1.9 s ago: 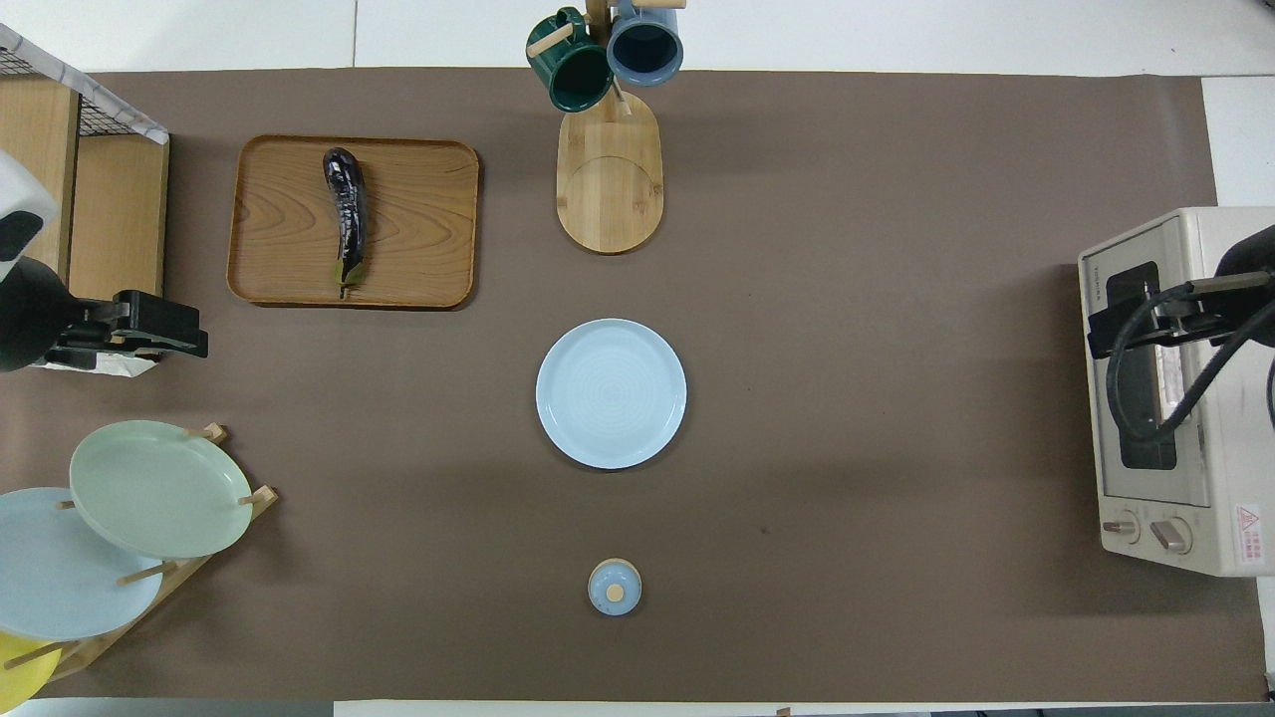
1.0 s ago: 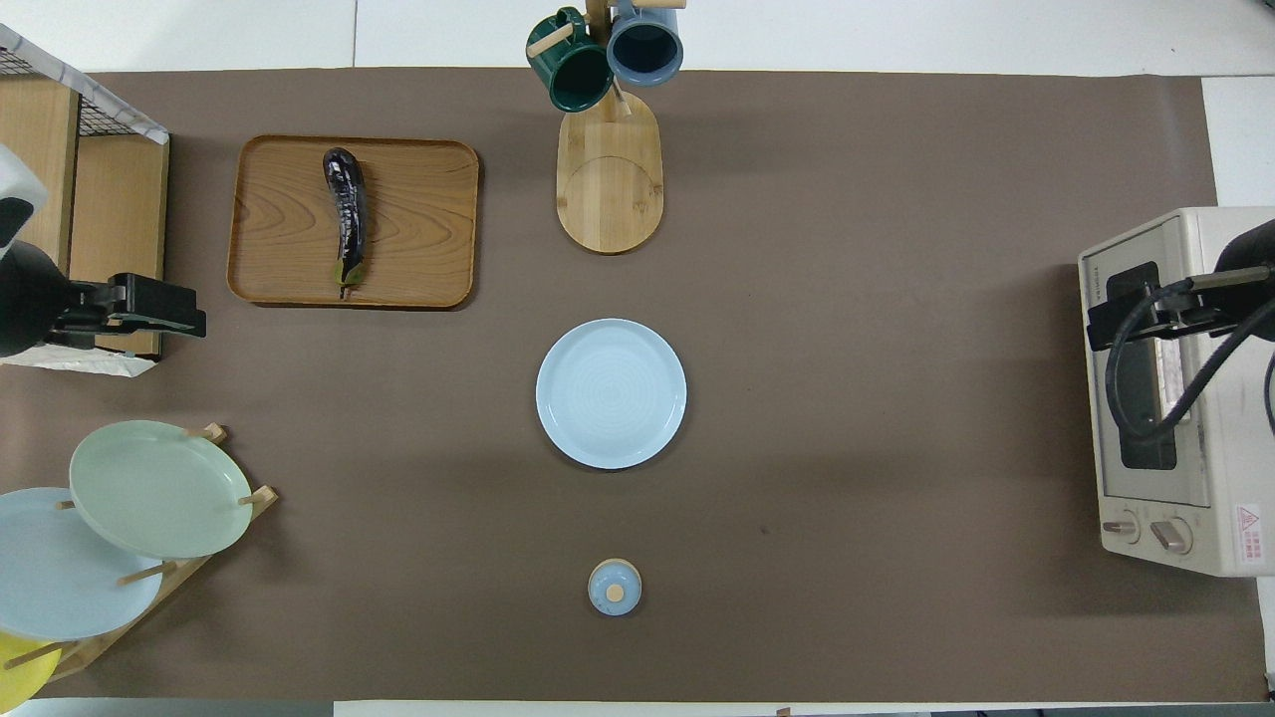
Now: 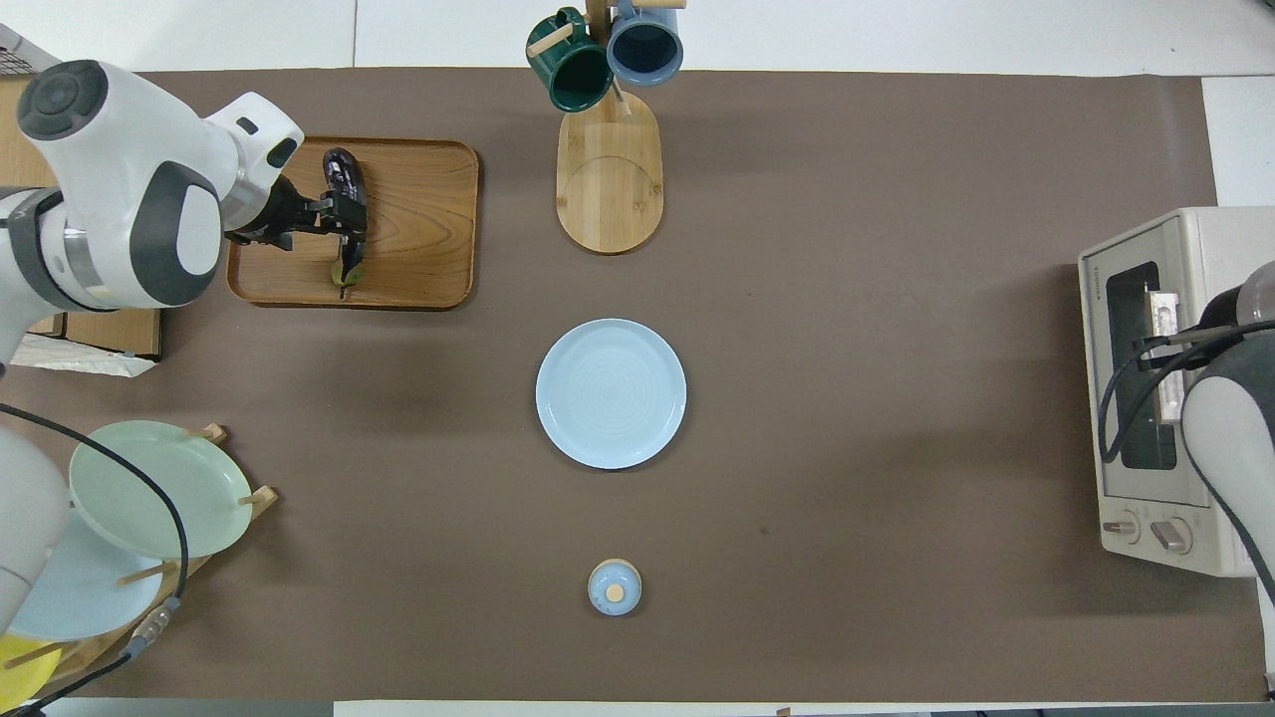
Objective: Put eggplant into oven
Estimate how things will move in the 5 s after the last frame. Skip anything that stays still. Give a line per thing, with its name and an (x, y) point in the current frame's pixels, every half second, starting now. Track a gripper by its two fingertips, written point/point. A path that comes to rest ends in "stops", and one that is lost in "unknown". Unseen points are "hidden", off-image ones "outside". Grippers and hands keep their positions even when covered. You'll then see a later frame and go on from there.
dark purple eggplant: (347, 215) (347, 215) (347, 215) (348, 212) (373, 265) (507, 342) (594, 380) (610, 387) (614, 388) (614, 388) hidden
oven door with glass window: (1144, 363) (1144, 363) (1144, 363) (1135, 363) (1090, 366) (1055, 370) (1040, 374) stops
left gripper: (365, 223)/(343, 203) (372, 219)/(335, 212) (367, 225)/(337, 221) (364, 222)/(336, 218) (392, 275)/(361, 271) (525, 347)/(495, 343) (610, 383)/(580, 379) (627, 389)/(596, 385) (630, 390)/(592, 385) (559, 331)/(546, 309) (380, 302)/(375, 275)
right gripper: (1136, 343)/(1140, 368) (1142, 343)/(1146, 369) (1149, 346)/(1153, 370) (1138, 349)/(1142, 370) (1069, 349)/(1073, 370) (1009, 356)/(1013, 377) (980, 363)/(984, 383) (968, 364)/(972, 384) (946, 357)/(949, 381) (857, 336)/(860, 360) (618, 346)/(623, 369)

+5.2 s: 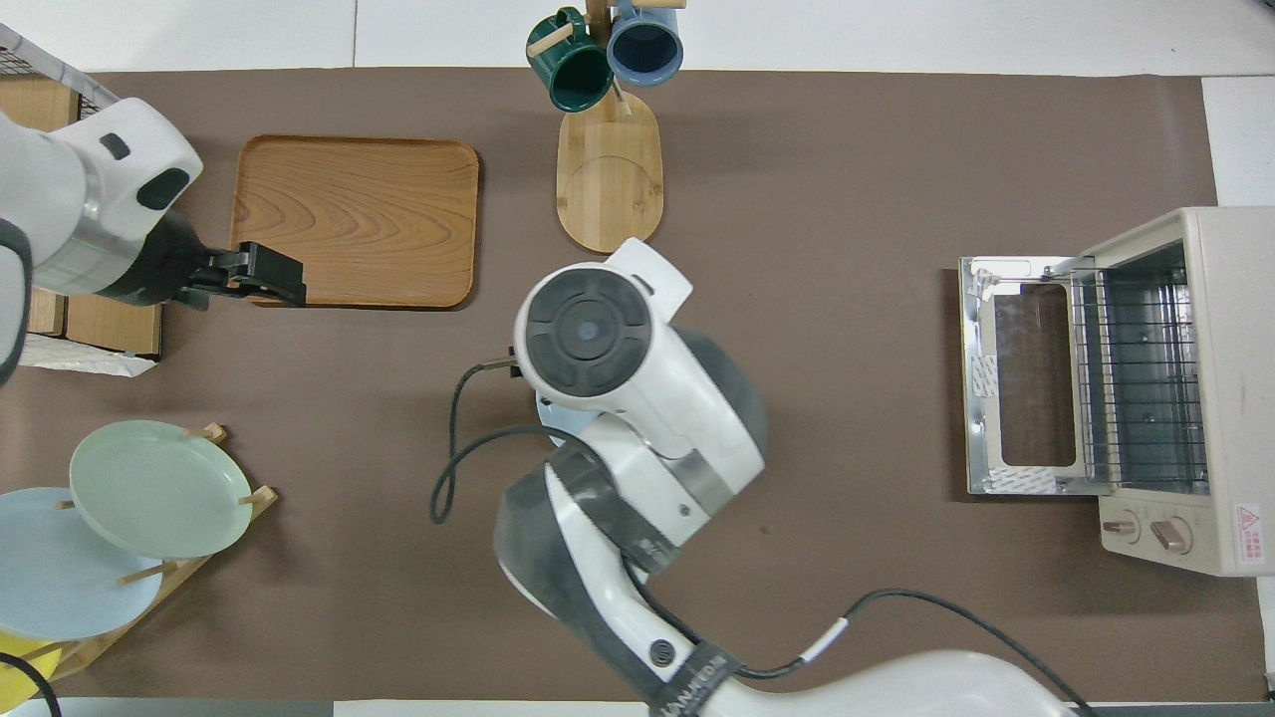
dark purple eggplant: hidden (614, 388) (614, 388) (614, 388) (612, 389) (652, 375) (759, 315) hidden hidden hidden hidden
light blue plate: (612, 392) (612, 392) (612, 392) (612, 392) (612, 393) (650, 378) (755, 323) hidden hidden hidden hidden
left gripper: (305, 297)/(301, 269) (248, 334)/(242, 307) (230, 332)/(225, 304) (223, 325)/(219, 295) stops
right gripper: (518, 353)/(524, 376) (531, 387)/(539, 409) (546, 398)/(556, 418) (552, 415)/(562, 432) (556, 425)/(564, 435) (593, 410)/(601, 420) (717, 354)/(725, 364) (962, 355)/(970, 365) (1050, 373)/(1058, 383) (1082, 383)/(1090, 393) (1090, 396)/(1098, 406)

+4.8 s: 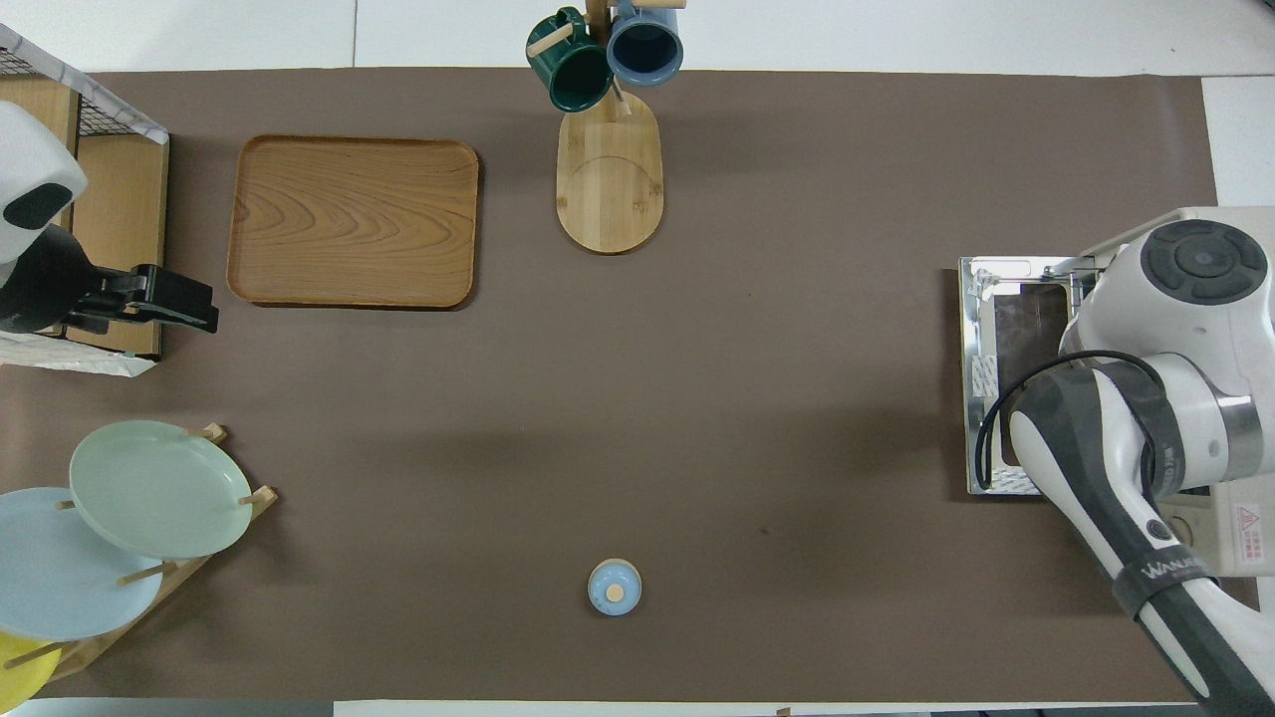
oven door with glass window: (1032, 374) (1032, 374) (1032, 374) (1032, 374) (1032, 374) (1032, 374) (1033, 374) (1051, 371) (1108, 364) (1144, 363) (1144, 363)
right gripper: (1090, 392)/(1098, 402) (1091, 402)/(1099, 412) (1070, 385)/(1078, 404) (978, 368)/(985, 391) (956, 368)/(962, 392) (965, 370)/(971, 394) (969, 374)/(975, 396) (1003, 359)/(1009, 379) (1103, 335)/(1109, 357) (1149, 333)/(1155, 357) (1142, 361)/(1148, 387)

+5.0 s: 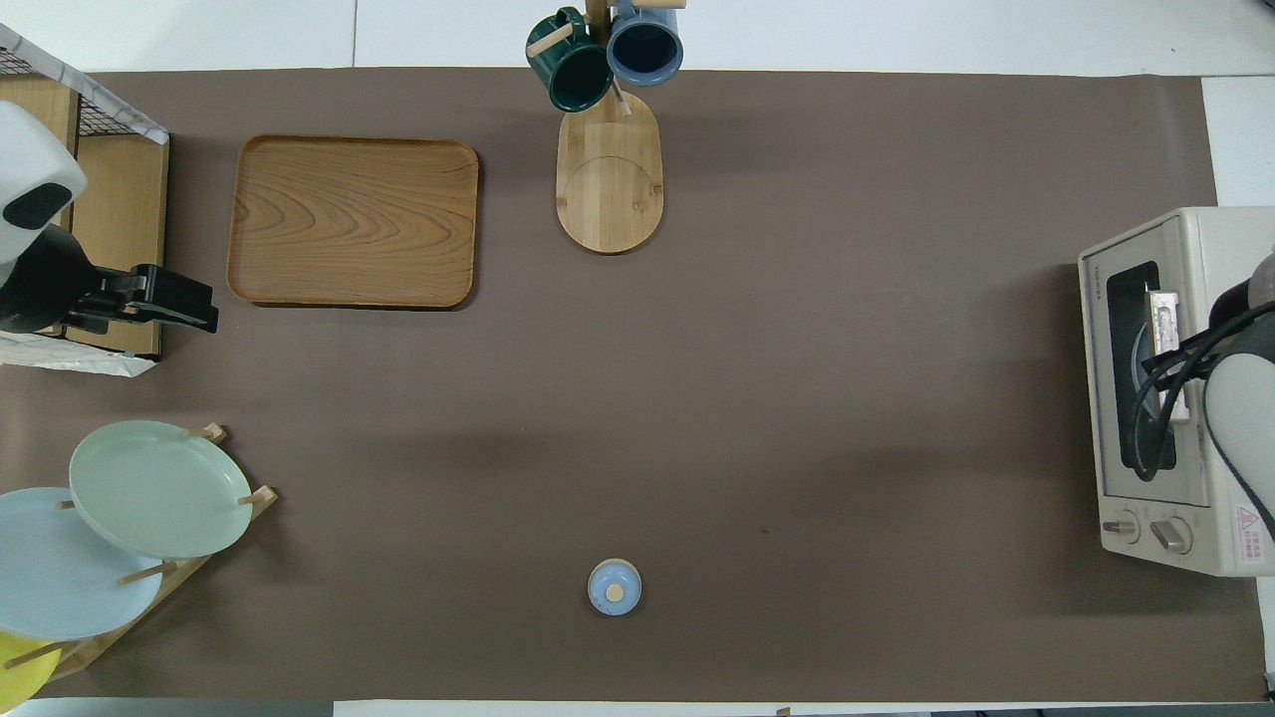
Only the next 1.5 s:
right gripper: (1144, 361)/(1150, 386) (1117, 363)/(1124, 391) (1093, 345)/(1099, 374) (1089, 326)/(1093, 358)

